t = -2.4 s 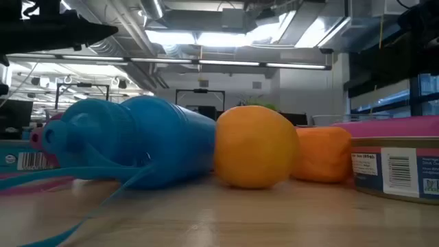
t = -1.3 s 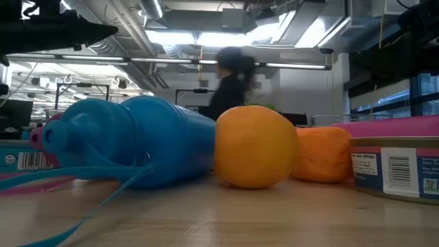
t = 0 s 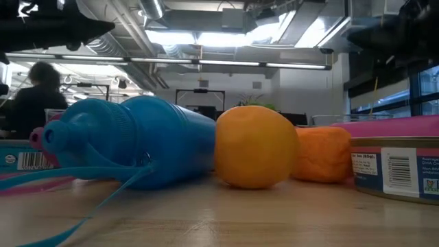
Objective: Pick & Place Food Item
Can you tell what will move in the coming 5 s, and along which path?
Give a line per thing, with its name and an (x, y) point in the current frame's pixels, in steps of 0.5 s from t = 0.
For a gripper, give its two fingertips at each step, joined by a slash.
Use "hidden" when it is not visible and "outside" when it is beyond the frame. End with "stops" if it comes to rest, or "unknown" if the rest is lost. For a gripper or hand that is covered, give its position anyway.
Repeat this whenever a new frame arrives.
pink water bottle: (392, 148) (392, 148) (392, 148) (392, 148) (392, 148) (392, 148) (392, 148) (392, 148) (392, 148) (387, 141) (367, 117)
robot's left gripper: (118, 34)/(118, 34) (120, 43)/(120, 43) (132, 47)/(132, 47) (155, 52)/(155, 49) (165, 63)/(163, 60) (157, 76)/(155, 74) (150, 79)/(147, 76) (144, 74)/(141, 71) stops
robot's right gripper: (348, 35)/(348, 36) outside/(308, 0) (271, 20)/(271, 20) (292, 49)/(293, 50) (332, 57)/(335, 62) (359, 76)/(364, 80) (367, 104)/(375, 106) (356, 126)/(373, 126) (366, 154)/(380, 146) (370, 153)/(379, 148) (347, 118)/(353, 114)

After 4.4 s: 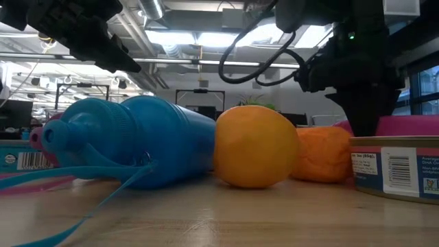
pink water bottle: (391, 145) (371, 122) (332, 92) (318, 85) (316, 90) (315, 96) (314, 102) (314, 112) (313, 123) (315, 128) (317, 133)
small orange tangerine: (320, 154) (321, 154) (330, 154) stops
robot's right gripper: (371, 154)/(381, 149) (345, 125)/(353, 122) (315, 91)/(325, 86) (301, 86)/(313, 83) (305, 82)/(317, 76) (303, 76)/(318, 71) (305, 90)/(320, 87) (309, 104)/(324, 102) (304, 112)/(319, 109) (304, 114)/(320, 111) (301, 114)/(323, 110)

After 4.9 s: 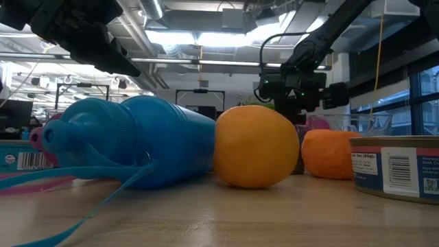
pink water bottle: (317, 132) (317, 137) (317, 141) stops
teal yellowfin tuna can: (21, 158) (21, 158) (21, 158) (21, 158) (21, 158) (20, 158) (19, 157) (13, 156) (6, 155) stops
robot's left gripper: (142, 77)/(139, 75) (141, 80)/(139, 78) (142, 78)/(140, 77) (143, 78)/(140, 76) (104, 119)/(88, 118) (71, 126)/(29, 126) (50, 136)/outside outside (16, 165)/outside (13, 76)/outside (26, 153)/outside
robot's right gripper: (301, 115)/(323, 111) (301, 109)/(324, 106) (281, 74)/(302, 67) (237, 43)/(247, 57) (259, 46)/(268, 62) (275, 53)/(282, 67) (284, 58)/(289, 71) stops

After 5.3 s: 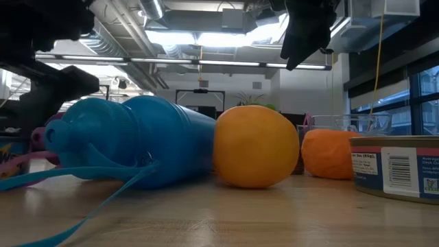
pink water bottle: (78, 141) (73, 141) (69, 141) (72, 141) (89, 142) (94, 142) (95, 142) (98, 142) stops
teal yellowfin tuna can: (2, 157) (1, 158) (0, 159) (3, 158) (13, 156) (12, 155) (10, 155) (14, 157) stops
robot's left gripper: (23, 163)/outside (16, 176)/outside outside (4, 168)/outside (39, 149)/(20, 144) (31, 147)/(25, 146) (28, 146)/(28, 146) (32, 143)/(32, 143) (78, 97)/(77, 97) (101, 97)/(100, 97) (114, 92)/(104, 79)
robot's right gripper: (283, 59)/(289, 70) (283, 59)/(289, 70) (283, 60)/(288, 70) (283, 60)/(288, 70) (283, 60)/(288, 70) (283, 60)/(288, 70) (283, 60)/(288, 70) (283, 60)/(288, 70) (287, 59)/(291, 70) (295, 52)/(298, 64) (305, 45)/(305, 57)

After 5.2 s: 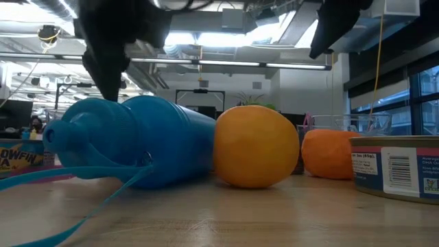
pink water bottle: (99, 143) (113, 143) (138, 143) hidden hidden hidden hidden hidden hidden hidden hidden
blue water bottle: (136, 142) (139, 142) (147, 142) (173, 143) (178, 143) stops
large yellow-orange citrus fruit: (256, 147) (256, 147) (267, 146) (306, 146) (314, 147) stops
robot's left gripper: (113, 106)/(116, 92) (95, 130)/(109, 120) (136, 129)/(158, 114) (145, 167)/(173, 153) (162, 162)/(183, 150) (175, 110)/(181, 96) (190, 89)/(172, 93) (204, 96)/(180, 101) (208, 100)/(178, 106) (204, 141)/(173, 149) (205, 157)/(174, 166)
robot's right gripper: (313, 50)/(312, 59) (321, 75)/(319, 72) (324, 78)/(321, 76) (326, 79)/(322, 76) (329, 78)/(323, 75) (329, 78)/(323, 75) (329, 78)/(323, 75) (330, 78)/(325, 76) (327, 79)/(326, 78) stops

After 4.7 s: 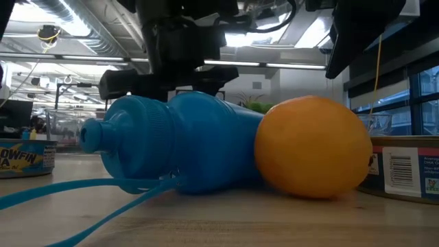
pink water bottle: hidden hidden hidden (214, 74) (241, 38) (214, 41) (214, 65) (211, 82) (215, 82) (246, 64) (278, 46)
robot's left gripper: (209, 140)/(178, 149) (204, 166)/(172, 174) (207, 153)/(179, 163) (229, 65)/(212, 76) outside/(229, 9) (221, 8)/(225, 10) (216, 49)/(224, 46) (209, 69)/(217, 66) (209, 77)/(217, 74) (245, 9)/outside (275, 28)/(280, 17)
robot's right gripper: (330, 79)/(329, 79) (330, 79)/(329, 79) (330, 79)/(329, 79) (330, 79)/(328, 79) (330, 78)/(329, 79) (332, 78)/(331, 80) (335, 78)/(333, 79) (340, 74)/(337, 76) (342, 72)/(337, 74) (337, 72)/(334, 74) (350, 67)/(344, 71)

